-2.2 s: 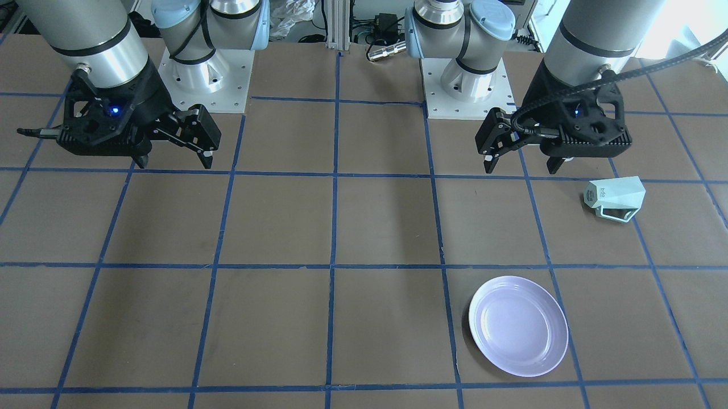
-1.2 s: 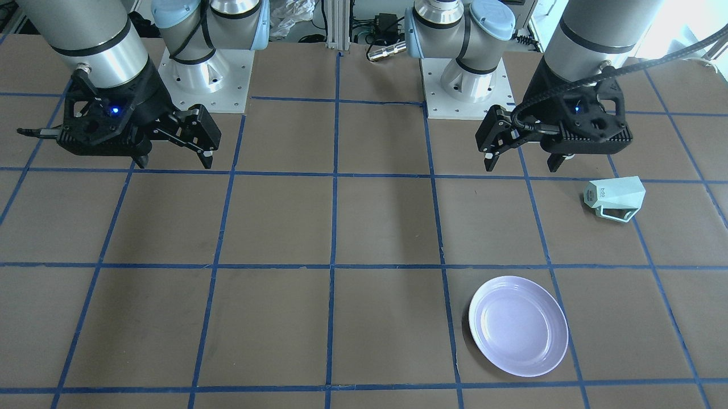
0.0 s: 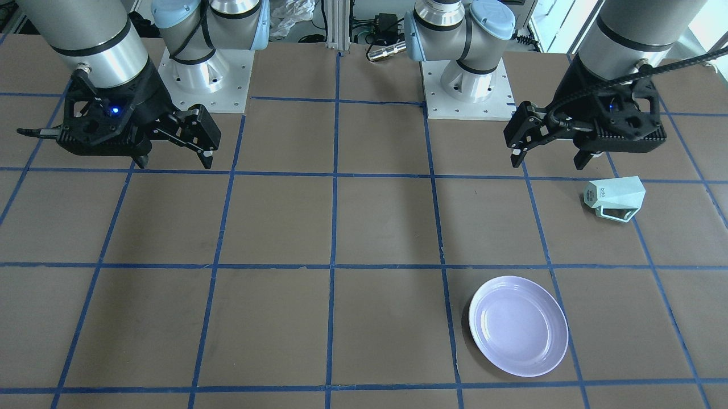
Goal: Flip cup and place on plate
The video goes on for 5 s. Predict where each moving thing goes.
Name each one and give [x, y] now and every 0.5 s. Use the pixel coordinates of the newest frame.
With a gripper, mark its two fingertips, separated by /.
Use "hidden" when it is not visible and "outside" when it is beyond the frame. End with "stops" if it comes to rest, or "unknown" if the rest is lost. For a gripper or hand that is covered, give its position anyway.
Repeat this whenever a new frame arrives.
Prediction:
robot's left gripper: [574, 166]/[516, 164] [632, 165]/[575, 159] [687, 162]/[633, 151] [713, 158]/[666, 146] [710, 157]/[674, 147] [694, 168]/[671, 160] [661, 177]/[649, 168] [636, 181]/[631, 170] [623, 187]/[622, 176] stops

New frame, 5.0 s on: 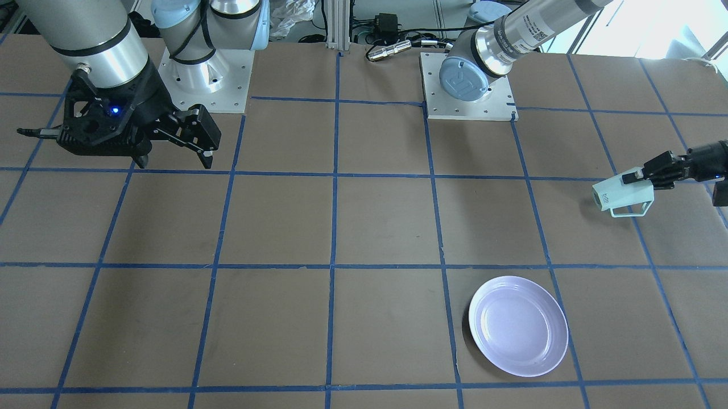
mint green faceted cup: [624, 193] [628, 200] [632, 208] [616, 232] [582, 272] [548, 312] [538, 324] hidden hidden hidden hidden
robot's left gripper: [622, 183]/[622, 181] [636, 183]/[636, 181] [640, 187]/[638, 185] [610, 215]/[607, 213] [577, 264]/[573, 262] [537, 292]/[533, 290] [528, 303]/[524, 301] [512, 304]/[508, 302] [515, 303]/[510, 300] [520, 303]/[506, 295] [547, 277]/[500, 255]

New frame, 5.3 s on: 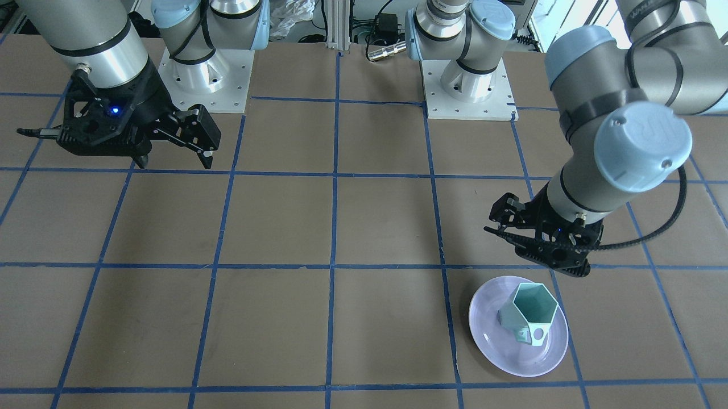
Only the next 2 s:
robot's left gripper: [551, 248]/[501, 229] [559, 192]/[502, 184] [538, 157]/[482, 159] [522, 150]/[466, 152] [525, 148]/[468, 150]

